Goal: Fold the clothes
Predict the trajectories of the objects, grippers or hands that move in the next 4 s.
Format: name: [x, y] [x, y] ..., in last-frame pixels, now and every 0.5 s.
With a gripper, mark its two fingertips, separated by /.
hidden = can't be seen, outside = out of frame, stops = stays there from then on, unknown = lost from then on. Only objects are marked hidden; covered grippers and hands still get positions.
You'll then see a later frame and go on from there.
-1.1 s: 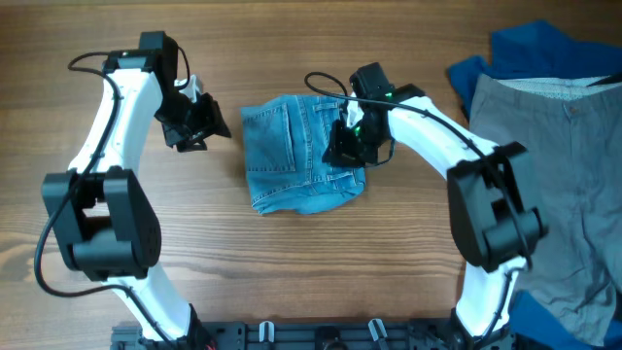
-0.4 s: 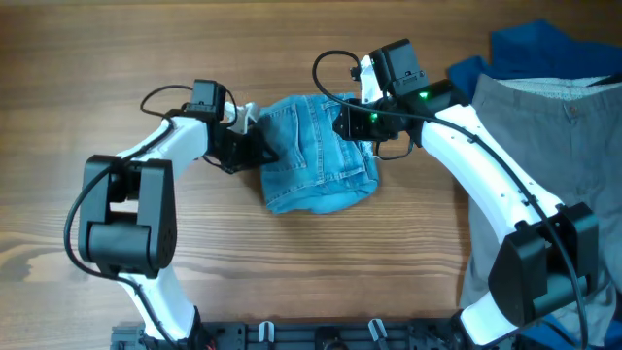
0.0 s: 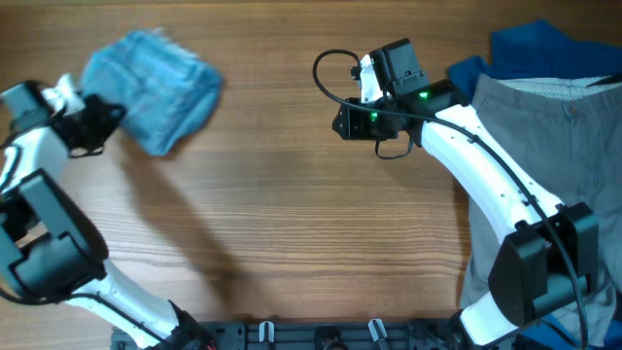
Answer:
folded blue denim shorts: [151, 90] [120, 104] stops
robot's left gripper: [125, 110]/[125, 109] [122, 166]/[132, 140] [109, 150]/[176, 159] [109, 151]/[176, 161] [110, 152]/[177, 161] [110, 152]/[177, 161] [125, 146]/[192, 164] [169, 180]/[227, 202] [193, 182]/[241, 204]
robot's right gripper: [335, 123]/[351, 124] [337, 123]/[352, 123] [388, 132]/[445, 112] [383, 130]/[441, 114] [428, 183]/[486, 170] [416, 190]/[468, 177] stops

